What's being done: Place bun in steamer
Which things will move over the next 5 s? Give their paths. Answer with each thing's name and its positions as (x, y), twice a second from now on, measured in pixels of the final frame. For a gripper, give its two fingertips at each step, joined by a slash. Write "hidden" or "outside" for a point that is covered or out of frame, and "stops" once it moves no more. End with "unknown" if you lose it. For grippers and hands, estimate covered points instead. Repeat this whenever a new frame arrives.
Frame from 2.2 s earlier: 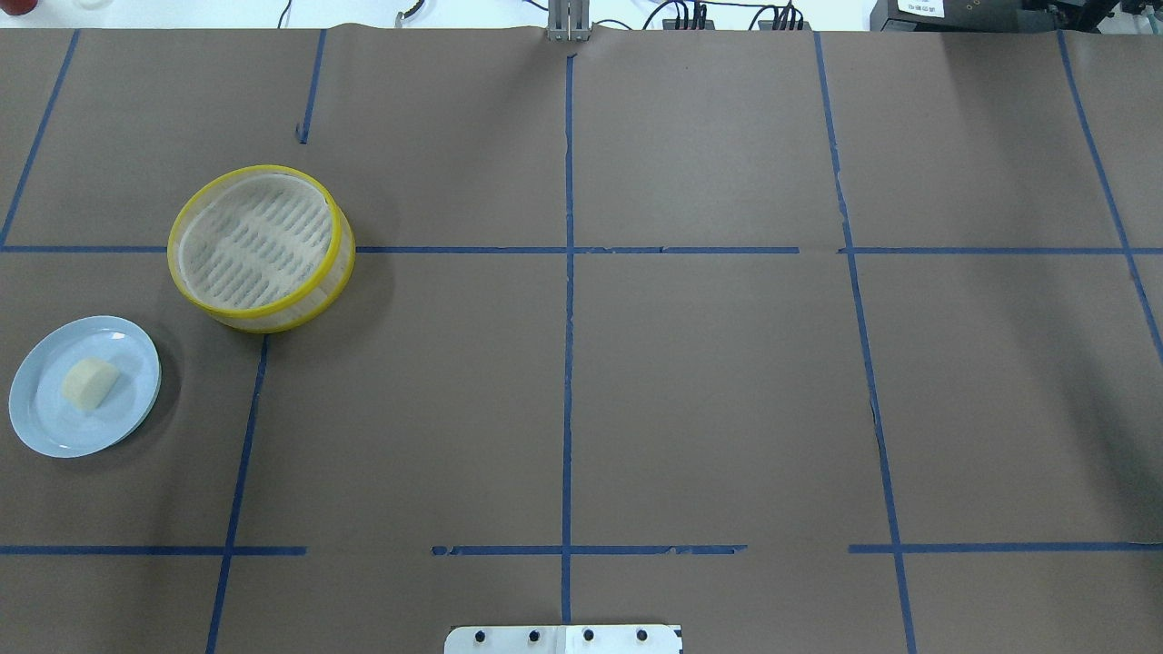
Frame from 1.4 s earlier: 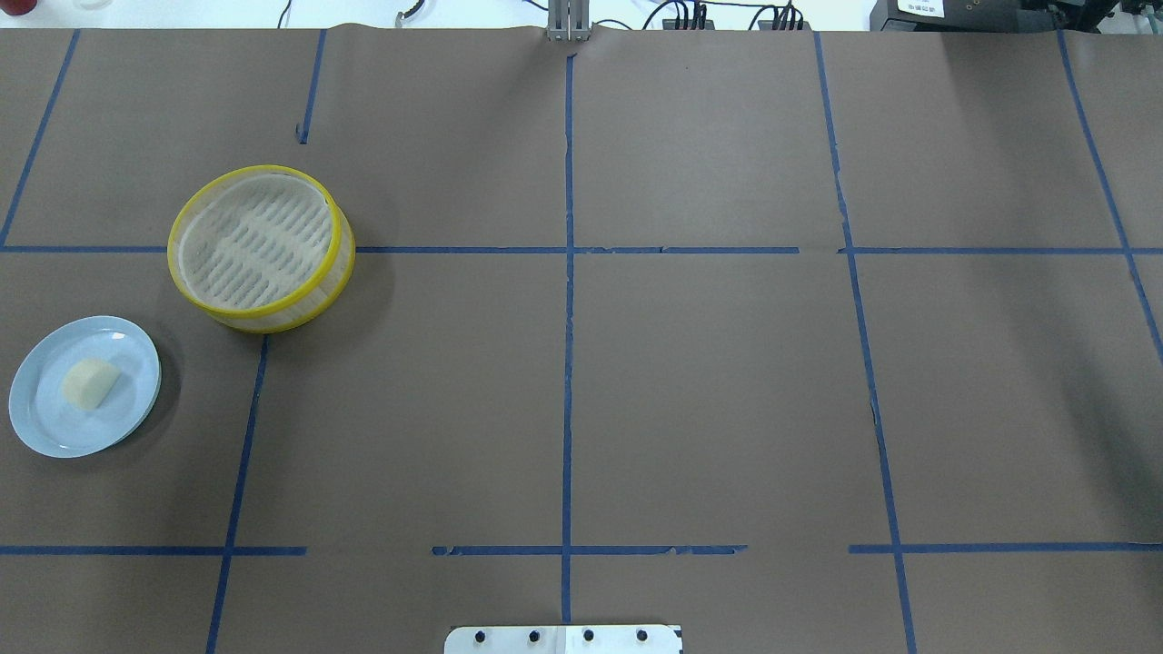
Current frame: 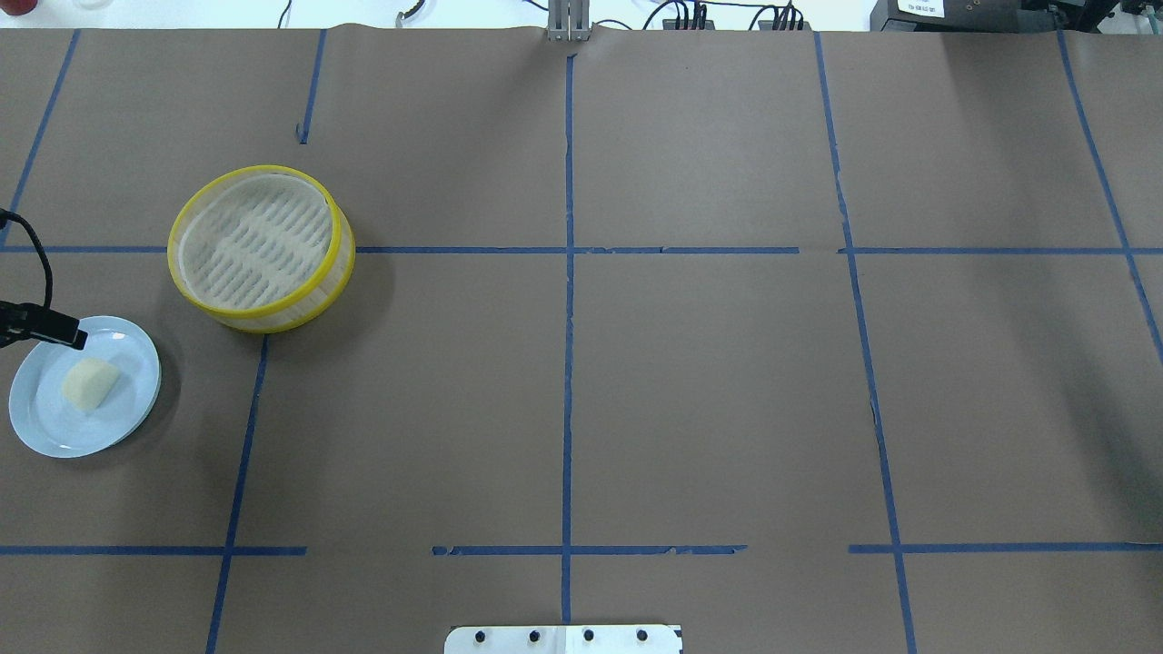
white bun: (89, 383) (89, 383) (89, 383) (89, 383) (89, 383) (91, 383) (90, 374) (51, 327) (19, 225) (103, 169) (197, 205)
robot's left gripper: (3, 328)/(75, 336) (20, 355)/(89, 362) (31, 369)/(98, 377) (52, 382)/(116, 389) (70, 385)/(112, 389) (84, 385)/(103, 387) (86, 382)/(101, 384) (62, 348)/(78, 351) outside (66, 163)/(87, 166) (214, 216)/(231, 218)

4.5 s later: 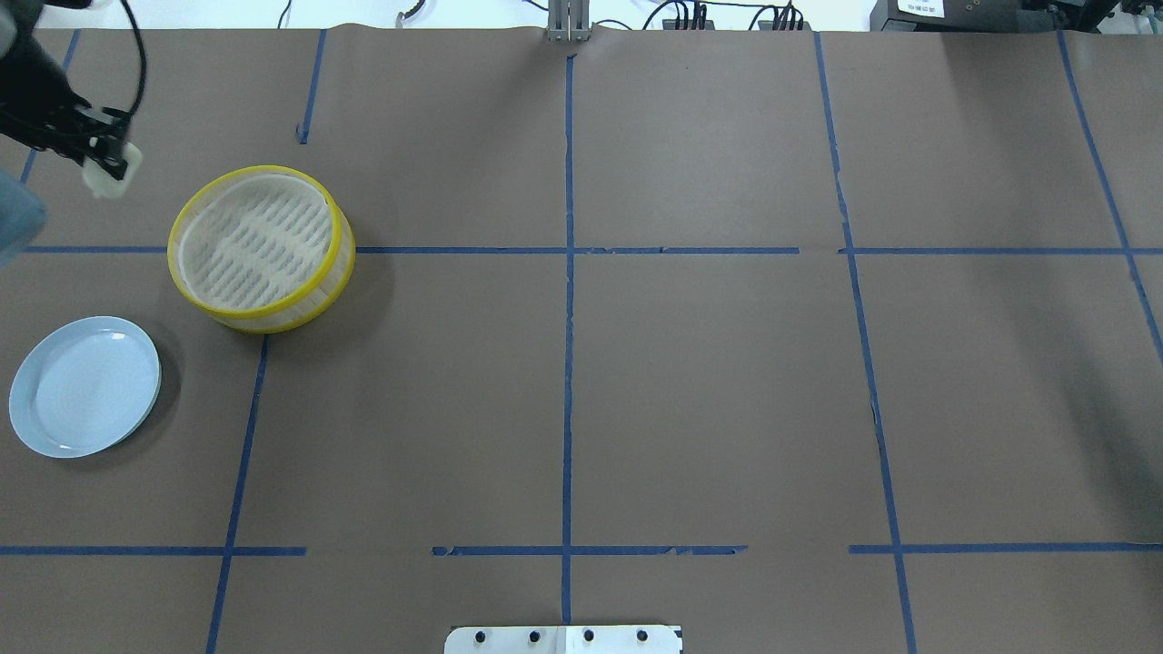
white bun: (113, 169) (203, 207) (247, 237) (260, 254) stops
robot's left gripper: (78, 163)/(98, 166) (217, 217)/(234, 219) (233, 230)/(249, 232) (253, 254)/(268, 256) (245, 256)/(276, 259) (226, 243)/(292, 250) (209, 204)/(279, 217) (96, 155)/(174, 170) outside outside outside

